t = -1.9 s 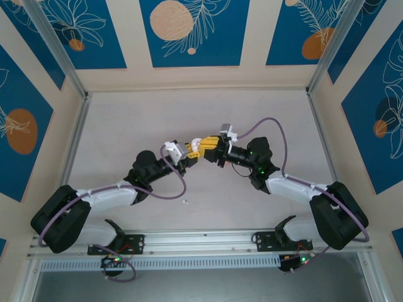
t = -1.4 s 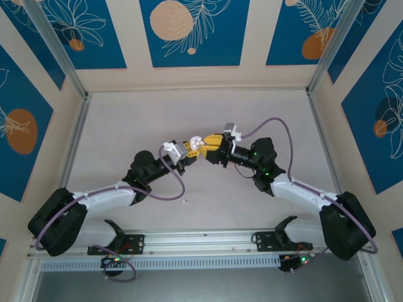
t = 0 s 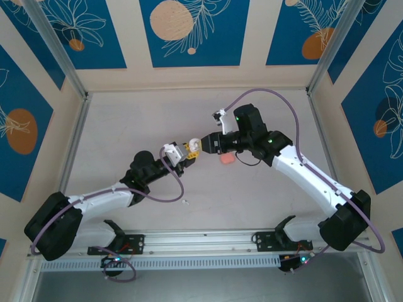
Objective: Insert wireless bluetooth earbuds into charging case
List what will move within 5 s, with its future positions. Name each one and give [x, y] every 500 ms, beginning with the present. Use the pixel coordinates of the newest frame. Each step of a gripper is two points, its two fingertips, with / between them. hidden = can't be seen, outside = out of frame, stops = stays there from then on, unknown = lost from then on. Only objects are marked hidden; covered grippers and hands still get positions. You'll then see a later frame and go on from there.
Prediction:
white round charging case: [195, 145] [194, 145] [193, 146] [193, 146] [193, 146] [189, 147] [180, 147] [169, 156] [154, 170] [149, 174] [148, 175]
white earbud: [197, 146] [196, 146] [195, 147] [195, 147] [195, 147] [191, 147] [182, 148] [172, 156] [157, 169] [152, 172] [150, 173]
robot's left gripper: [196, 147]/[198, 150] [196, 147]/[198, 150] [195, 147]/[198, 150] [195, 148]/[197, 151] [195, 148]/[197, 152] [194, 148]/[197, 151] [187, 144]/[189, 147] [170, 158]/[173, 159] [156, 173]/[159, 173] [151, 177]/[153, 176] [150, 176]/[153, 175]
robot's right gripper: [202, 141]/[208, 141] [198, 142]/[204, 141] [197, 142]/[203, 141] [198, 142]/[203, 142] [200, 141]/[204, 142] [201, 140]/[207, 141] [205, 147]/[211, 148] [201, 171]/[208, 170] [191, 190]/[197, 187] [183, 200]/[190, 194] [184, 199]/[190, 193]

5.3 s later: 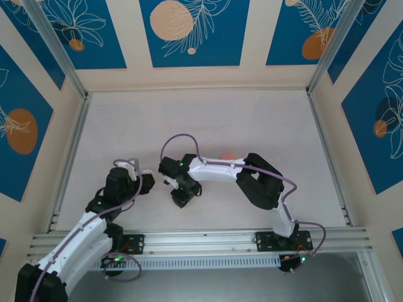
white round charging case: [147, 174] [147, 175] [149, 176] [157, 175] [164, 172] [179, 172] [188, 172] [188, 171] [188, 170] [188, 169] [188, 167]
white earbud: [150, 172] [150, 173] [151, 174] [159, 174] [166, 172] [181, 172] [189, 173] hidden hidden hidden hidden
robot's left gripper: [150, 176]/[153, 175] [150, 176]/[153, 176] [151, 177]/[154, 176] [158, 176]/[161, 176] [166, 174]/[168, 175] [182, 174]/[183, 175] [189, 174]/[190, 177] [191, 173]/[192, 175] [191, 172]/[193, 175] [191, 170]/[192, 173] [192, 168]/[193, 171]
robot's right gripper: [184, 200]/[190, 194] [185, 200]/[190, 195] [186, 198]/[190, 195] [194, 191]/[198, 189] [198, 177]/[203, 177] [200, 165]/[204, 165] [198, 160]/[201, 159] [192, 165]/[195, 163] [189, 165]/[192, 162] [188, 164]/[191, 161] [187, 158]/[190, 156]

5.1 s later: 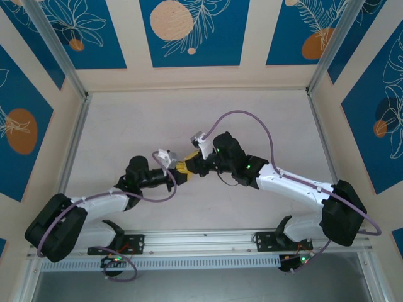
white round charging case: [188, 166] [188, 164] [188, 163] [188, 168] [188, 173] stops
white earbud: hidden hidden [190, 164] [190, 169] [190, 175] stops
robot's left gripper: [192, 167]/[193, 170] [193, 164]/[194, 167] [192, 164]/[194, 167] [188, 170]/[189, 173] [189, 176]/[190, 180] stops
robot's right gripper: [187, 157]/[190, 155] [188, 157]/[191, 155] [191, 155]/[195, 153] [208, 161]/[211, 160] [226, 177]/[230, 177] [232, 182]/[236, 183] [233, 184]/[241, 184] [236, 179]/[244, 179] [233, 184]/[241, 184] stops

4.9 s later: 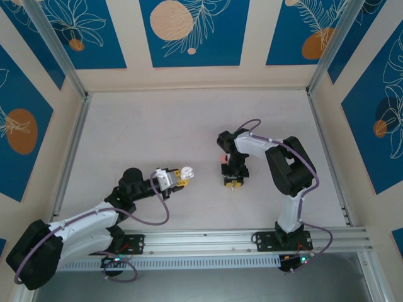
white round charging case: [187, 173] [188, 174] [191, 176] [194, 171] [196, 169] [196, 168] [196, 168] [195, 167] [195, 165] stops
white earbud: [189, 175] [190, 176] [193, 177] [196, 173] [198, 171] hidden hidden hidden hidden hidden hidden
robot's left gripper: [187, 174]/[188, 178] [188, 175]/[189, 179] [191, 177]/[192, 180] [195, 173]/[196, 176] [197, 171]/[198, 174] [197, 170]/[199, 173] [197, 169]/[199, 172] [197, 168]/[198, 171] [197, 167]/[198, 171] stops
robot's right gripper: [233, 185]/[238, 185] [234, 183]/[237, 183] [232, 170]/[236, 170] [222, 161]/[225, 161] [207, 161]/[209, 160] [199, 164]/[202, 163] [198, 164]/[200, 163] [197, 164]/[200, 163] [196, 159]/[199, 157] stops

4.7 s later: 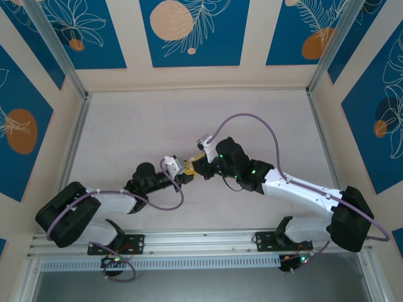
white round charging case: [194, 163] [193, 162] [193, 162] [194, 162] [195, 162] [198, 165] [201, 168] [201, 169] stops
robot's left gripper: [196, 165]/[198, 168] [196, 164]/[198, 167] [196, 164]/[198, 167] [196, 164]/[198, 167] [196, 164]/[197, 167] [200, 167]/[201, 170] [203, 170]/[204, 174] stops
robot's right gripper: [196, 158]/[198, 156] [196, 158]/[199, 156] [196, 159]/[199, 157] [194, 160]/[199, 157] [197, 158]/[204, 153] [212, 161]/[221, 150] [214, 173]/[219, 155] [206, 177]/[207, 162] [206, 177]/[206, 163] [211, 171]/[211, 159] [208, 174]/[207, 164]

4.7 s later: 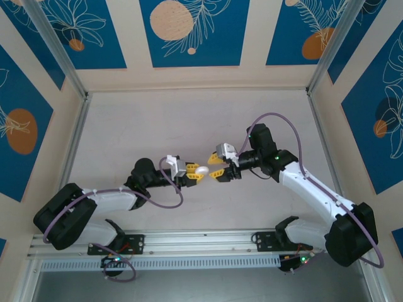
white round charging case: [201, 171] [201, 172] [201, 173] [204, 171] [209, 166] [210, 163] stops
robot's left gripper: [203, 170]/[204, 174] [203, 170]/[204, 174] [203, 171]/[204, 175] [201, 162]/[204, 179] [186, 149]/[199, 170] [163, 147]/[183, 158] [158, 150]/[179, 161] [159, 151]/[179, 162] [158, 151]/[179, 161] [153, 149]/[174, 158] [118, 137]/[142, 137]
robot's right gripper: [210, 172]/[210, 161] [207, 174]/[207, 165] [207, 171]/[207, 168] [209, 172]/[208, 169] [218, 164]/[218, 162] [215, 162]/[216, 161] [215, 165]/[217, 164] [215, 162]/[218, 161] [214, 161]/[220, 159] [216, 151]/[224, 148] [255, 141]/[276, 140]

